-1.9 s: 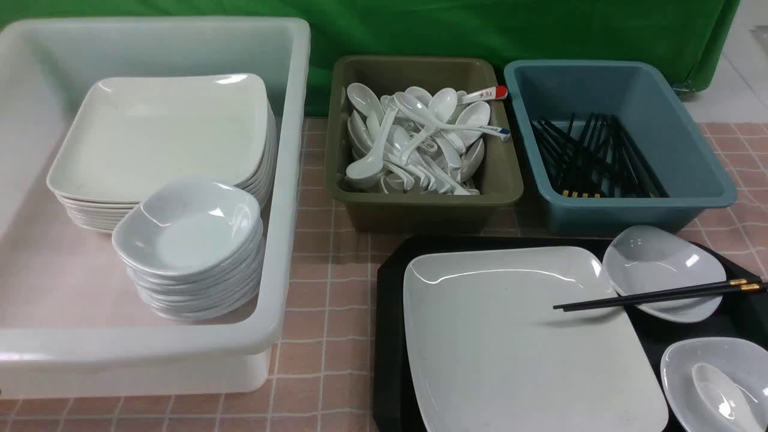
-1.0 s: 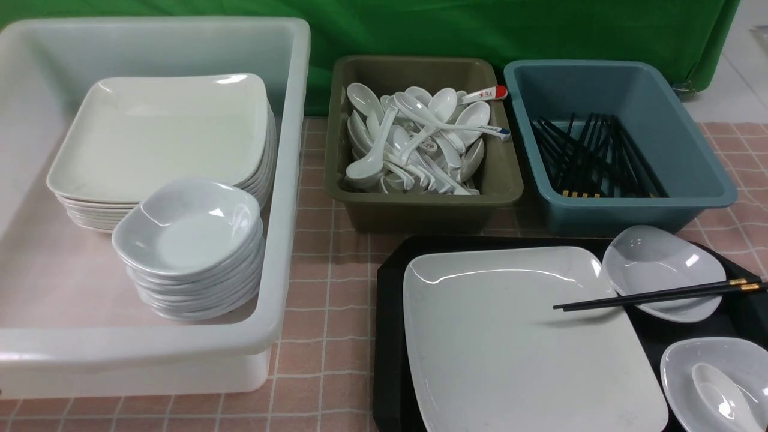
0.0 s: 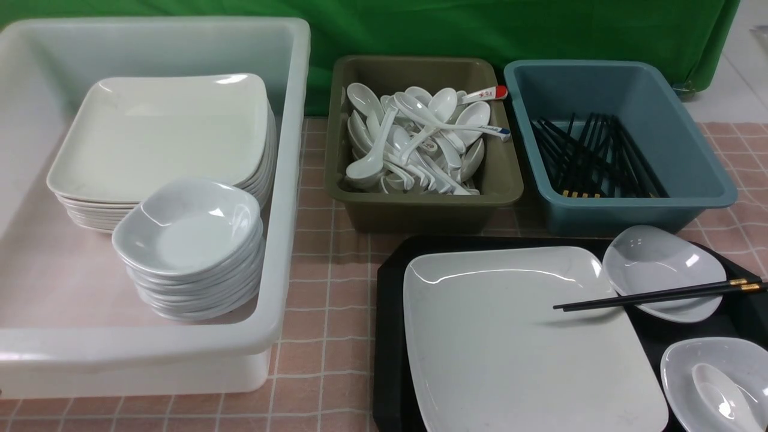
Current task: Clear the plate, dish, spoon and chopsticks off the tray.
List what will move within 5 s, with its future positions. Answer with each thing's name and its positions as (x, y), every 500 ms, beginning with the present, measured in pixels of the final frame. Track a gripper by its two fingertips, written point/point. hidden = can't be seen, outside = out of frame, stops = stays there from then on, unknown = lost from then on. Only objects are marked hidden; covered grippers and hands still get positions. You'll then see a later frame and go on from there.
black chopsticks with gold bands: (662, 295) (662, 295) (662, 295) (662, 295) (662, 295) (662, 295) (661, 292) (659, 284) (662, 270) (674, 252) (664, 74)
robot's right gripper: outside outside outside outside (712, 302)/(729, 273) (684, 300)/(687, 263) (675, 306)/(671, 262) (666, 293)/(663, 261) (665, 293)/(664, 282) (653, 263)/(652, 250) (637, 42)/(651, 34)

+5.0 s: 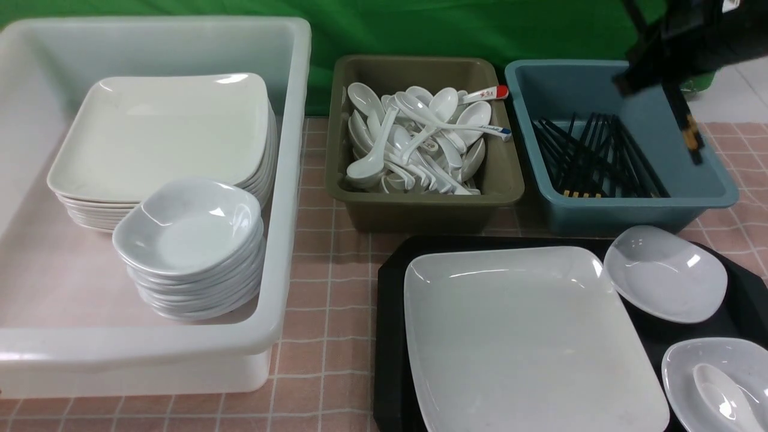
black chopsticks with gold bands: (664, 74) (623, 109) (596, 149) (592, 157) stops
white soup spoon: (731, 403) (731, 403) (731, 403) (731, 403) hidden hidden hidden (494, 70) (475, 72) (456, 75) (453, 130)
robot's right gripper: (637, 42)/(651, 34) (613, 89)/(631, 91) (732, 83)/(738, 82) outside (736, 413)/outside (728, 431)/(767, 421) (738, 367)/outside (460, 48)/(487, 42) (439, 20)/(473, 11) outside (427, 44)/(479, 39)

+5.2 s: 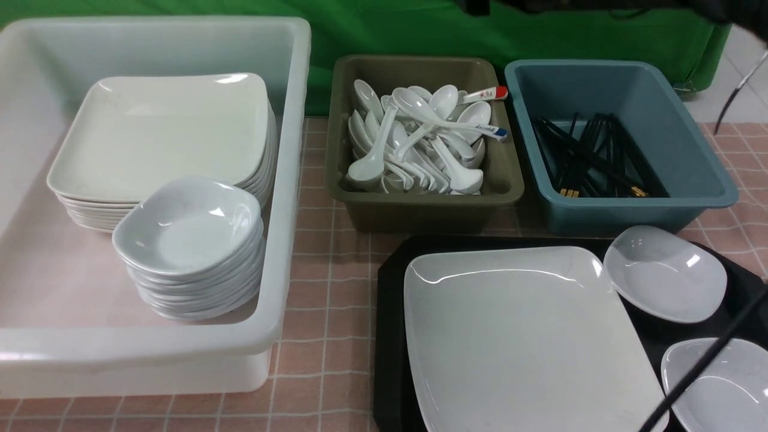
small white dish: (724, 389) (724, 389) (724, 389) (724, 389) (725, 389) (727, 389) (729, 386) (731, 382) (669, 335) (294, 186) (184, 192)
robot's right gripper: outside (621, 30)/(623, 29) outside outside outside/(726, 417) outside/(718, 426) outside/(715, 431) (719, 401)/(726, 395) (747, 343)/(755, 337) (322, 155)/(326, 145) (183, 215)/(185, 205)

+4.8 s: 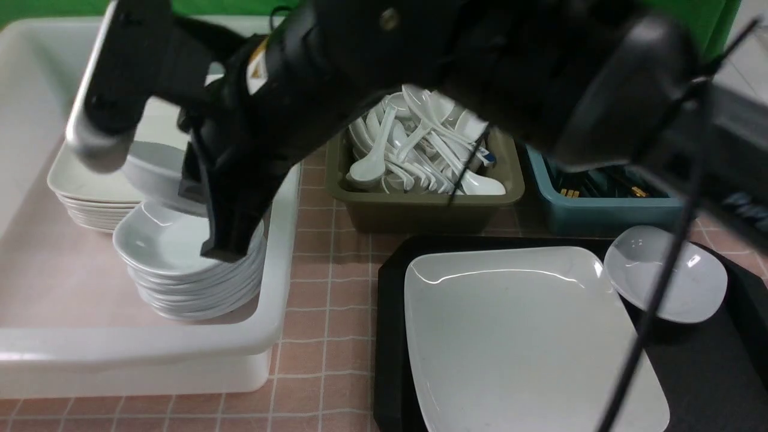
small white dish: (186, 178) (181, 214) (187, 222) stops
small white dish: (665, 274) hidden (665, 274) (665, 274) (665, 274) (665, 274) (686, 276) (421, 146) (256, 173) (182, 217) (181, 215)
robot's right gripper: (191, 191)/(194, 180) (179, 242)/(185, 207) (332, 85)/(340, 63) (734, 258)/(741, 252) (652, 323)/(675, 282) (658, 340)/(668, 299) (679, 314)/(682, 306) (460, 176)/(465, 165) (182, 197)/(185, 187) (191, 234)/(198, 184) (432, 90)/(434, 86)

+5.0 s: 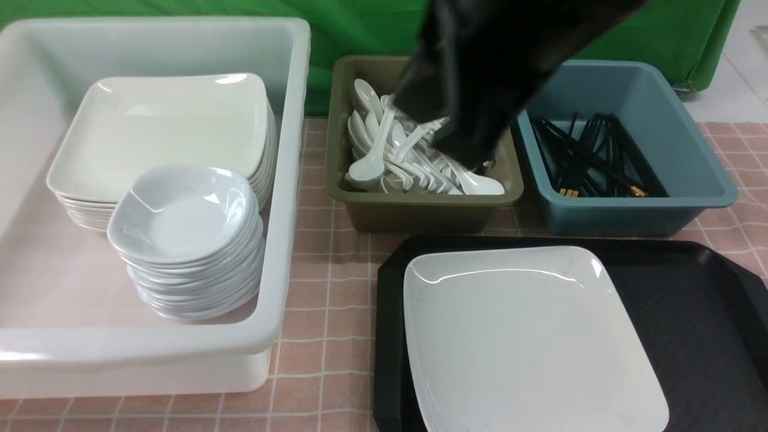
large white square plate: (530, 346) (530, 346) (530, 346) (530, 346) (530, 346) (530, 346) (530, 346) (540, 341) (559, 337) (581, 343) (512, 301)
robot's left gripper: outside/(4, 382) (23, 357)/(24, 355) (27, 271)/(28, 270) (363, 356)/(366, 356) outside outside outside outside/(511, 431) outside/(521, 428) outside (509, 409)/(513, 408)
robot's right gripper: (432, 90)/(434, 86) (750, 372)/(752, 371) outside (756, 413)/(759, 412) (756, 412)/(759, 412) (756, 412)/(759, 411) (755, 410)/(759, 409) (754, 409)/(759, 408) (753, 412)/(760, 411) (755, 415)/(762, 413) outside

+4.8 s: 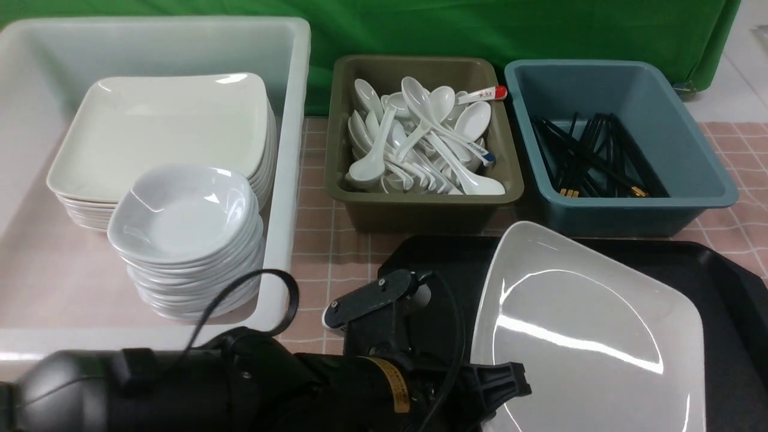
large white square plate: (587, 353) (400, 223) (214, 92) (113, 32) (141, 77) (168, 121) (160, 133) stops
robot's left gripper: (504, 431)/(509, 431) (393, 169)/(397, 167) outside (7, 70)/(9, 66) (80, 110)/(83, 108) (76, 131)/(97, 117) (45, 80)/(65, 75) (28, 35)/(28, 35) (33, 40)/(33, 40) (72, 66)/(72, 66) (82, 99)/(82, 99)

